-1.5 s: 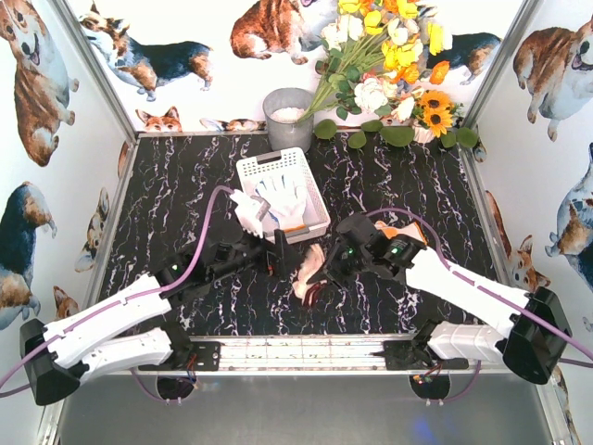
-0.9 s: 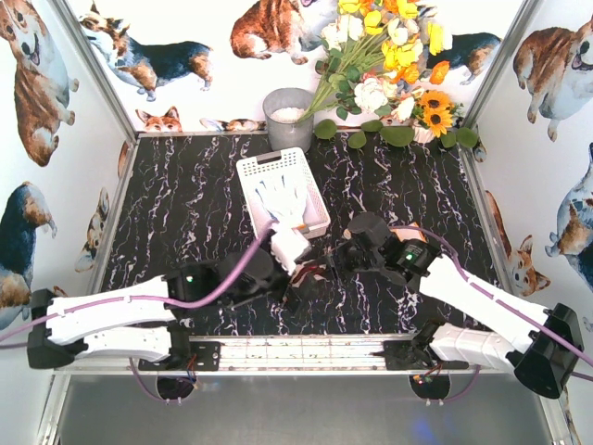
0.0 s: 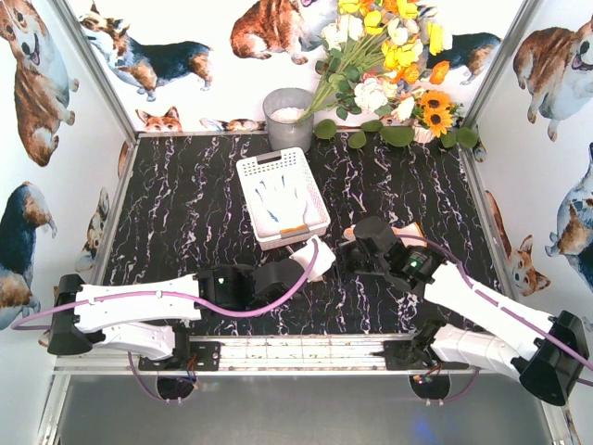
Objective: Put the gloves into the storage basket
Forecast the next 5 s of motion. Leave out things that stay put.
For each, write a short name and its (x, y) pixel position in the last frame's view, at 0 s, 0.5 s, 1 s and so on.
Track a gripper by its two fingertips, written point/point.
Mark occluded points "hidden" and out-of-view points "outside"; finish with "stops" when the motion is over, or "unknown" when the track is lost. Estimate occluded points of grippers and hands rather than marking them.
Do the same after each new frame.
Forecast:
cream gloves with dark cuffs: (310, 267) (311, 264) (313, 261) (307, 245) (292, 209) (282, 188) (278, 180) (281, 187) (284, 197) (286, 202) (288, 201)
robot's left gripper: (301, 266)/(301, 267) (304, 271)/(304, 271) (305, 267)/(305, 267) (299, 246)/(299, 246) (286, 199)/(286, 199) (270, 180)/(270, 180) (266, 167)/(266, 167) (268, 169)/(268, 169) (271, 195)/(271, 195) (277, 207)/(277, 207) (280, 215)/(281, 216)
robot's right gripper: (308, 263)/(308, 265) (309, 254)/(312, 270) (309, 255)/(311, 271) (308, 246)/(309, 249) (298, 206)/(298, 207) (282, 181)/(282, 182) (272, 168)/(272, 168) (274, 168)/(275, 168) (280, 187)/(280, 187) (284, 196)/(285, 196) (287, 199)/(287, 199)

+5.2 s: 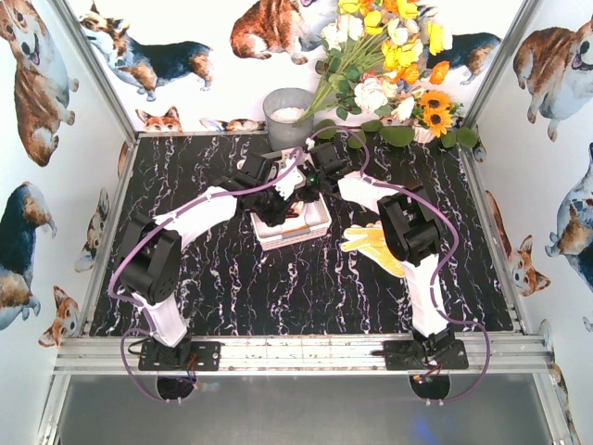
robot's left gripper: (279, 216)/(284, 221) (281, 210)/(294, 223) (279, 213)/(292, 219) (270, 203)/(285, 206) (267, 200)/(283, 201) (263, 196)/(282, 197) (261, 190)/(280, 190) (261, 190)/(281, 191) (262, 191)/(281, 192) (263, 191)/(282, 192) (272, 183)/(285, 182)
robot's right gripper: (287, 199)/(287, 200) (287, 200)/(287, 200) (283, 197)/(286, 197) (280, 198)/(289, 199) (283, 196)/(295, 197) (293, 203)/(294, 203) (289, 197)/(290, 196) (290, 201)/(291, 201) (289, 197)/(290, 196) (280, 187)/(294, 183) (296, 161)/(310, 160)

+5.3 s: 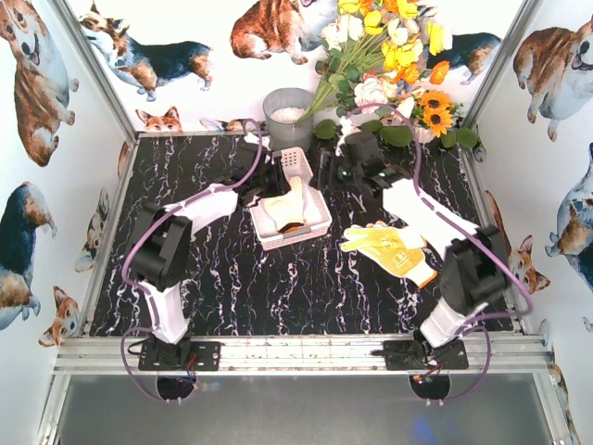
yellow and white glove: (385, 239) (385, 239) (385, 239) (385, 239) (385, 239) (385, 239) (382, 239) (376, 244) (357, 257) (335, 270) (337, 265)
robot's left gripper: (283, 188)/(289, 187) (292, 187)/(298, 186) (290, 187)/(298, 186) (269, 156)/(292, 156) (199, 195)/(232, 194) (193, 203)/(226, 204) (191, 205)/(224, 207) (207, 206)/(236, 208) (299, 222)/(322, 238) (335, 239)/(352, 254) (349, 250)/(349, 250)
robot's right gripper: (312, 182)/(326, 182) (342, 194)/(357, 195) (357, 207)/(375, 208) (386, 213)/(405, 220) (408, 221)/(428, 237) (411, 219)/(432, 230) (408, 228)/(415, 231) (413, 220)/(413, 220) (359, 236)/(359, 236) (341, 240)/(341, 240) (339, 234)/(348, 237)

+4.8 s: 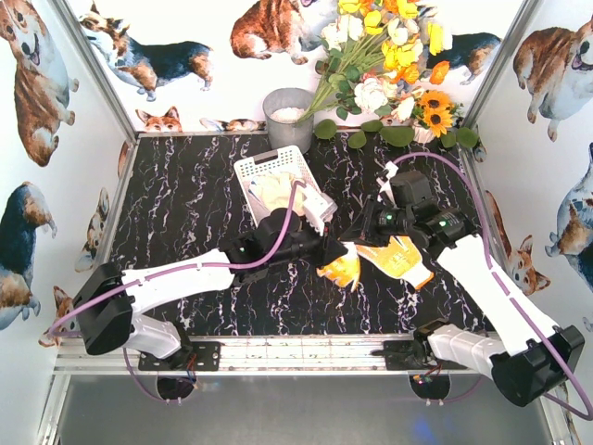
yellow and white glove: (339, 265) (334, 266) (329, 267) (325, 262) (321, 257) (319, 251) (315, 303) (317, 315) (317, 315) (317, 314) (318, 297)
robot's left gripper: (347, 249)/(348, 250) (338, 241)/(338, 241) (330, 248)/(330, 248) (318, 247)/(318, 247) (302, 234)/(314, 243) (258, 215)/(285, 224) (268, 255)/(291, 261) (280, 291)/(301, 293) (291, 309)/(307, 306) (301, 314)/(305, 313) (299, 296)/(299, 296)
robot's right gripper: (342, 238)/(342, 238) (345, 220)/(366, 226) (335, 242)/(344, 239) (325, 249)/(326, 246) (326, 239)/(326, 239) (313, 250)/(314, 249) (310, 326)/(314, 322) (331, 303)/(345, 303) (342, 312)/(354, 318) (333, 317)/(336, 318) (339, 296)/(339, 296)

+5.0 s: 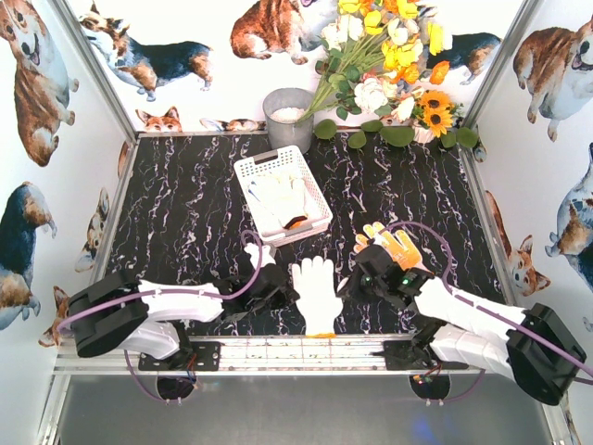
yellow and white glove: (394, 255) (394, 255) (394, 255) (391, 255) (382, 256) (369, 257) (357, 258) (352, 252) (350, 250) (350, 250) (348, 259)
robot's left gripper: (298, 295)/(298, 295) (288, 290)/(308, 285) (251, 226)/(280, 222) (197, 212)/(229, 211) (196, 221)/(228, 222) (233, 210)/(259, 218) (288, 238)/(311, 258) (322, 252)/(342, 275) (334, 253)/(344, 264) (339, 249)/(339, 249) (313, 259)/(323, 270)
robot's right gripper: (340, 294)/(340, 294) (334, 282)/(351, 286) (387, 257)/(409, 265) (399, 264)/(418, 274) (400, 272)/(402, 273) (385, 266)/(387, 268) (363, 262)/(364, 264) (351, 253)/(352, 254) (349, 253)/(350, 255) (350, 251)/(351, 252) (339, 289)/(350, 295)

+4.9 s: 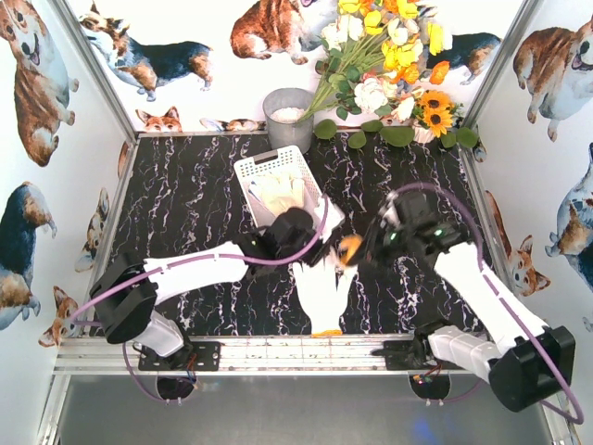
yellow and white glove: (348, 252) (344, 304) (343, 314) (343, 314) (343, 314) (343, 314) (339, 308) (324, 298) (322, 295) stops
robot's left gripper: (326, 246)/(330, 250) (286, 274)/(307, 284) (306, 287)/(319, 286) (308, 292)/(317, 290) (311, 292)/(318, 291) (317, 291)/(317, 291) (318, 276)/(318, 276) (305, 262)/(305, 262) (301, 263)/(301, 263) stops
robot's right gripper: (346, 266)/(348, 268) (341, 290)/(359, 300) (356, 308)/(374, 316) (356, 322)/(372, 329) (352, 322)/(364, 327) (356, 323)/(357, 324) (350, 312)/(350, 313) (337, 303)/(338, 303) (333, 298)/(333, 298) (336, 305)/(336, 305) (334, 308)/(335, 309)

